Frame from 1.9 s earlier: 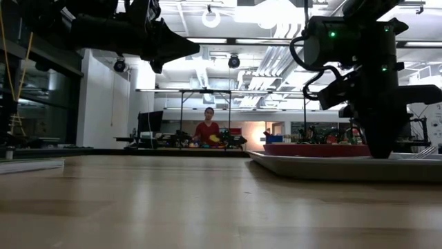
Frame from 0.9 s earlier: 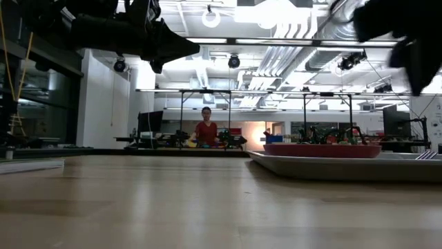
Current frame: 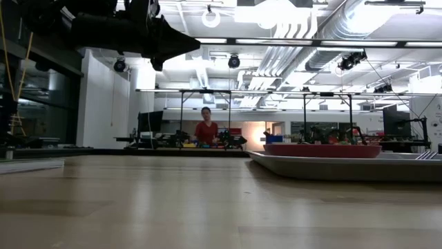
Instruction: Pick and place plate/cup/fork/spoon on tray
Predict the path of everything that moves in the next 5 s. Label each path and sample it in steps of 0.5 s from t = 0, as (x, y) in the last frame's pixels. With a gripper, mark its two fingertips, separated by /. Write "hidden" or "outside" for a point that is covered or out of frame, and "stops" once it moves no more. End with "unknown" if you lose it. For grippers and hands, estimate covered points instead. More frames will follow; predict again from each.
spoon with wooden handle: hidden hidden hidden hidden (270, 10) (228, 24) (290, 59) (383, 113) (378, 132) (373, 151) hidden
robot's left gripper: (200, 45)/(200, 45) (200, 45)/(200, 45) (200, 45)/(200, 45) (201, 44)/(201, 44) outside outside (190, 20)/(192, 17) (189, 19)/(191, 15) (189, 20)/(191, 16) stops
robot's right gripper: outside outside outside outside outside (217, 9)/(217, 9) (303, 75)/(303, 75) (412, 120)/(412, 120) (406, 151)/(406, 151) (402, 157)/(402, 157) (403, 162)/(402, 159)

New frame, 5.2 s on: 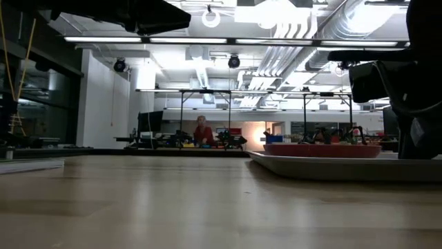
flat white napkin: (29, 166) (29, 166) (29, 166) (29, 166) (29, 166) (29, 166) (29, 166) (29, 166) (29, 166) (29, 166) (38, 166)
robot's left gripper: (189, 23)/(191, 19) (189, 24)/(190, 20) (189, 24)/(191, 19) (189, 25)/(190, 21) (189, 25)/(190, 21) (182, 22)/(184, 19) outside outside outside outside (121, 50)/(121, 50)
robot's right gripper: (400, 164)/(399, 159) (399, 127)/(395, 121) (327, 139)/(327, 139) (322, 158)/(322, 158) (326, 160)/(326, 160) (314, 126)/(314, 126) (306, 85)/(306, 85) (305, 85)/(305, 85) (305, 85)/(305, 85) (305, 84)/(305, 84) (282, 53)/(283, 54)

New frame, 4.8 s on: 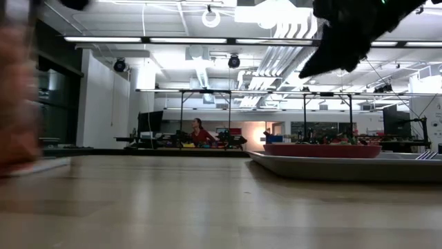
translucent pink cup: (8, 100) (168, 38) (191, 92) (200, 113) (207, 115) (210, 116) (210, 116) (210, 116) (210, 116) (215, 114) (247, 73)
robot's left gripper: (25, 44)/(22, 44) (169, 24)/(169, 24) (188, 78)/(188, 78) (199, 98)/(199, 98) (210, 96)/(209, 95) (217, 71)/(215, 66) (200, 7)/outside (169, 1)/outside (164, 17)/(160, 3) (162, 28)/(159, 14) (164, 41)/(163, 30)
robot's right gripper: (298, 76)/(298, 76) (278, 46)/(282, 54) (281, 53)/(286, 63) (283, 57)/(288, 66) (284, 57)/(288, 66) (283, 57)/(288, 66) (251, 30)/(260, 43) (220, 56)/(233, 65) (223, 71)/(237, 81) (219, 90)/(233, 99) (254, 82)/(255, 83)

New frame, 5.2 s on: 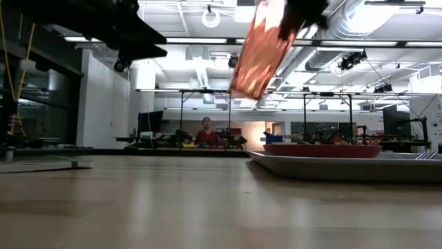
translucent pink cup: (266, 47) (331, 73) (355, 111) (354, 124) stops
red plate: (322, 151) (322, 151) (322, 151) (317, 151) (310, 150) stops
robot's left gripper: (167, 52)/(166, 42) (185, 59)/(185, 48) (187, 54)/(186, 41) (190, 42)/(188, 29) (190, 42)/(188, 29) (190, 43)/(188, 29) (190, 43)/(188, 29) (189, 46)/(188, 33) (190, 39)/(188, 25) (190, 39)/(188, 26) (171, 11)/(169, 4)
robot's right gripper: (277, 41)/(277, 41) (360, 56)/(360, 56) (356, 94)/(356, 94) (356, 103)/(356, 103) (362, 102)/(362, 102) (362, 109)/(362, 109) (357, 102)/(367, 102) (331, 59)/(342, 64) (306, 7)/(306, 20) outside (322, 4)/(322, 4)

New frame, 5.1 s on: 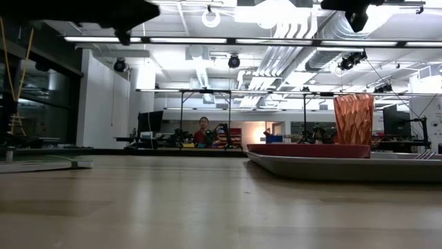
robot's left gripper: (163, 11)/(162, 7) (130, 29)/(130, 29) (119, 53)/(119, 53) (119, 55)/(119, 55) (120, 56)/(120, 56) (120, 57)/(120, 57) (120, 57)/(120, 57) (118, 50)/(118, 50) (116, 44)/(116, 44) stops
robot's right gripper: (322, 5)/(322, 5) (323, 6)/(323, 7) (328, 10)/(328, 10) (355, 26)/(355, 26) (354, 42)/(354, 42) (345, 55)/(345, 55) (348, 61)/(348, 61) stops

